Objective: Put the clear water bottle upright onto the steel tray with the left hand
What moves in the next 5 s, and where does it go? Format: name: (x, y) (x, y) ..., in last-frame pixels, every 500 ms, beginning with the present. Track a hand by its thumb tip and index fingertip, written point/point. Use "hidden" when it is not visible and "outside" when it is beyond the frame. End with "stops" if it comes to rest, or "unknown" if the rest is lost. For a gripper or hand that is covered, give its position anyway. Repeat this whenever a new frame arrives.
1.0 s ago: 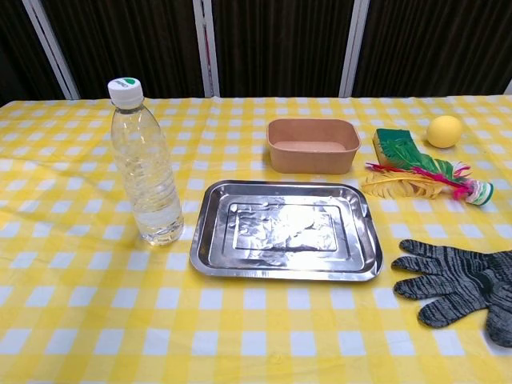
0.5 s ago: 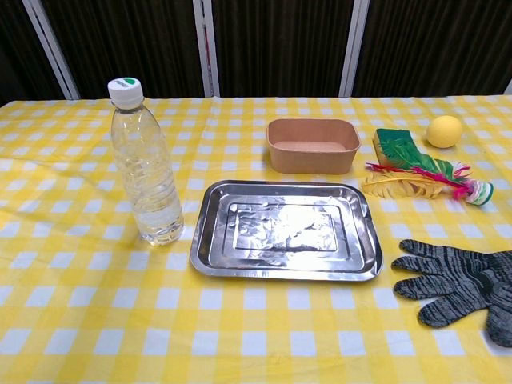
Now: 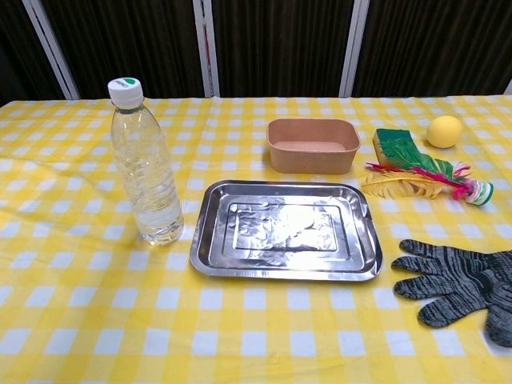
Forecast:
clear water bottle: (146, 166) (146, 166) (146, 166) (146, 166) (149, 170) (144, 147) (175, 75) (152, 20) (91, 122) (110, 98) (134, 0)
left robot hand: outside outside (82, 208)/(92, 147) (147, 207)/(146, 149) (171, 192)/(176, 166) (170, 170)/(176, 146) (205, 80)/(215, 60) outside (106, 171)/(122, 145) (138, 118)/(155, 96) outside

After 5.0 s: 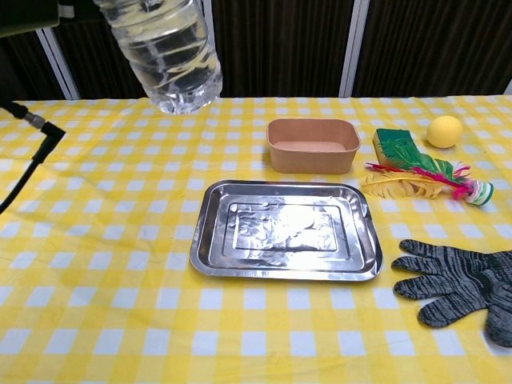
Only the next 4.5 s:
clear water bottle: (134, 0) (94, 86) (145, 112) (219, 108) (63, 71) (66, 80) (218, 116) (266, 154) (272, 168) (272, 171)
left robot hand: outside (122, 102)/(140, 86) (173, 132)/(183, 112) (246, 130)/(246, 107) (70, 86)/(79, 68) (96, 96)/(114, 78) (243, 136)/(242, 117) (290, 176)/(286, 153) (299, 203)/(292, 153) (237, 200)/(238, 131)

